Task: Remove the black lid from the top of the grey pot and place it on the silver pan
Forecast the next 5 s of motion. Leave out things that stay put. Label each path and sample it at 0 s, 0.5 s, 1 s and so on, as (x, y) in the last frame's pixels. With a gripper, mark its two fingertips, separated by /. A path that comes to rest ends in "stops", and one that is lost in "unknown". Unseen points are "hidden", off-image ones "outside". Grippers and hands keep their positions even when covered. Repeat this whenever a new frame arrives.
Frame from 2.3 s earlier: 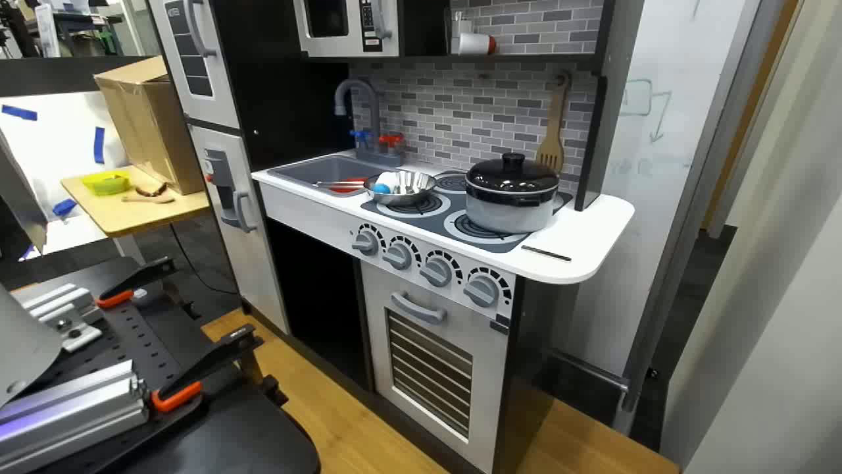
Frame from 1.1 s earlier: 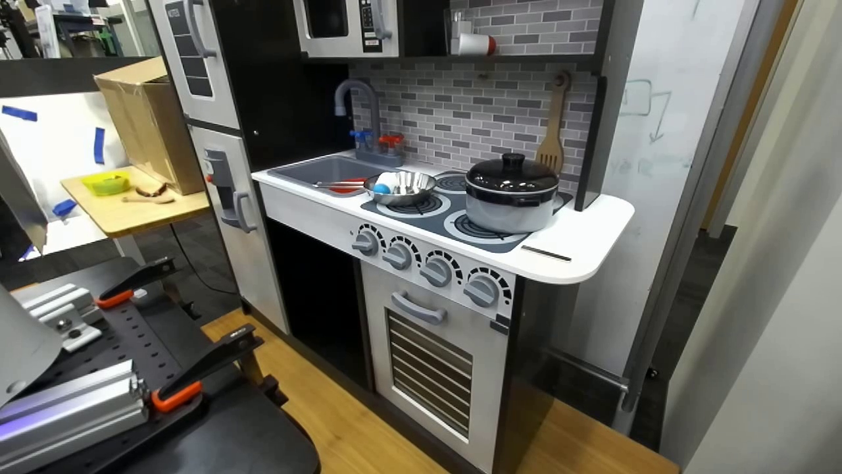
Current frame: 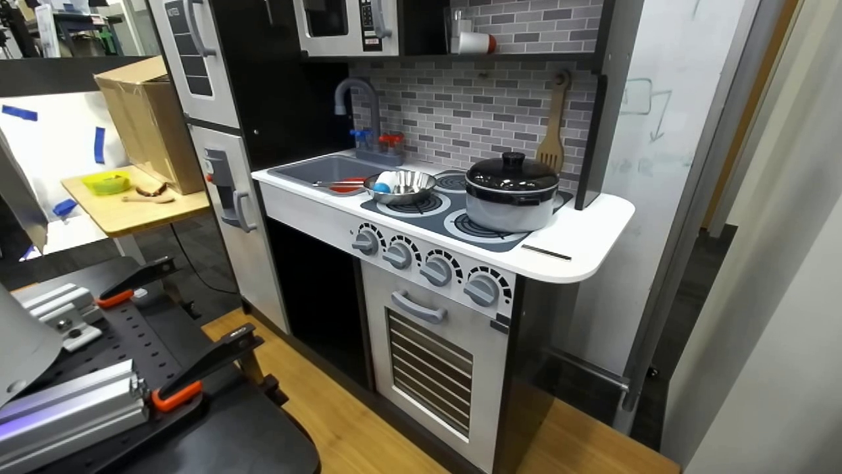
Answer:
robot gripper: outside (288, 42)/(335, 30) (353, 45)/(399, 40) (385, 57)/(429, 52) (391, 64)/(435, 59) (399, 72)/(441, 67) (426, 87)/(471, 81) (441, 94)/(490, 88) (444, 96)/(492, 90) (457, 113)/(507, 108) (466, 122)/(517, 120)

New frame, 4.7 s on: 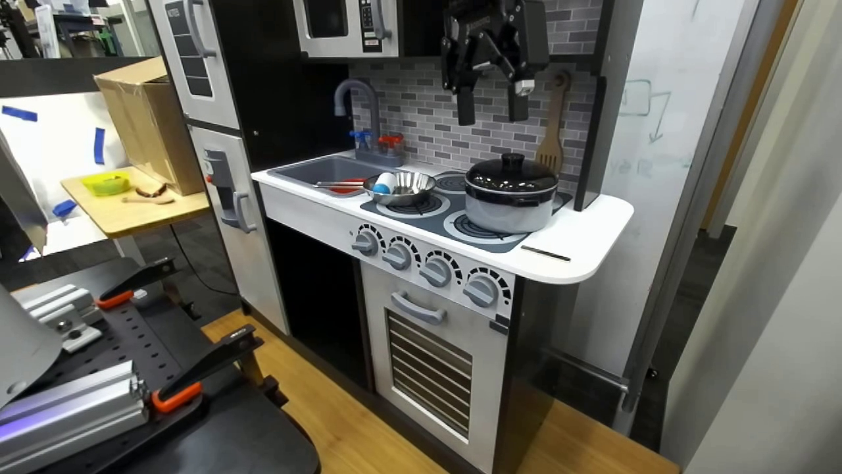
robot gripper: (467, 125)/(518, 121) (465, 119)/(516, 120) (468, 132)/(518, 144) (493, 138)/(550, 150) (489, 140)/(546, 153) (462, 130)/(516, 138) (460, 142)/(516, 150) (467, 144)/(525, 153) (470, 158)/(528, 166) (480, 157)/(537, 164) (489, 163)/(534, 169)

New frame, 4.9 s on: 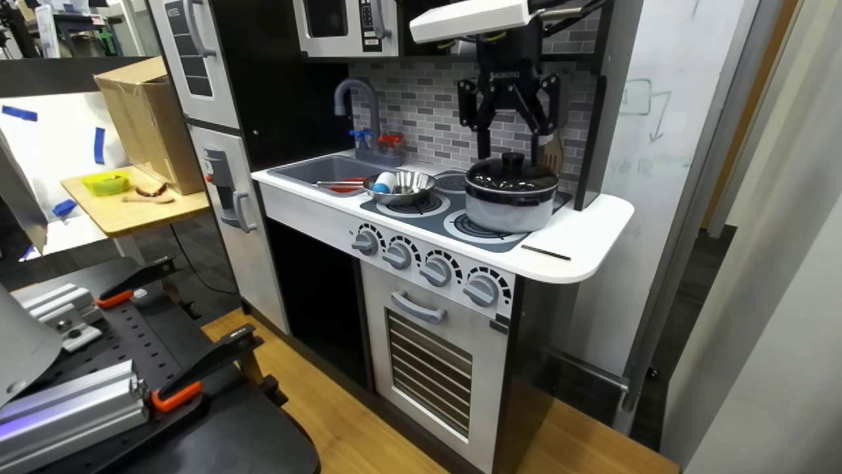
black pot lid: (512, 174) (514, 175) (514, 175) (510, 170) (490, 151) (458, 130) (407, 116) (396, 127) (393, 130) (390, 139) (402, 148)
robot gripper: (484, 162)/(537, 169) (503, 167)/(526, 170) (503, 167)/(526, 170) (498, 161)/(522, 164) (478, 142)/(501, 144) (445, 121)/(467, 121) (396, 107)/(418, 107) (383, 119)/(405, 117) (381, 124)/(401, 119) (378, 134)/(398, 129) (391, 143)/(411, 138)

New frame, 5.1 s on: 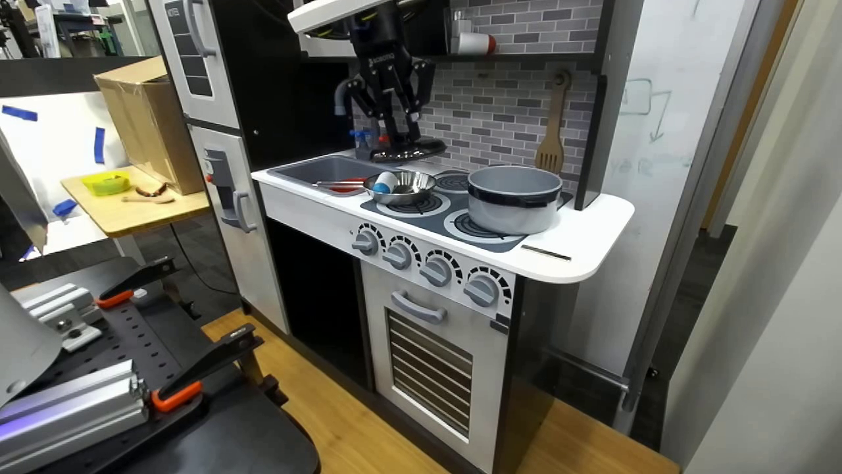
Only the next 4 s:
black pot lid: (407, 150) (405, 157) (404, 164) (402, 170) (401, 174) stops
robot gripper: (396, 145)/(416, 140) (394, 151)/(414, 146) (392, 157)/(412, 153) (390, 162)/(411, 159) (383, 159)/(412, 156) (375, 156)/(413, 153) (371, 146)/(427, 140) (363, 126)/(420, 116) (318, 115)/(368, 103)

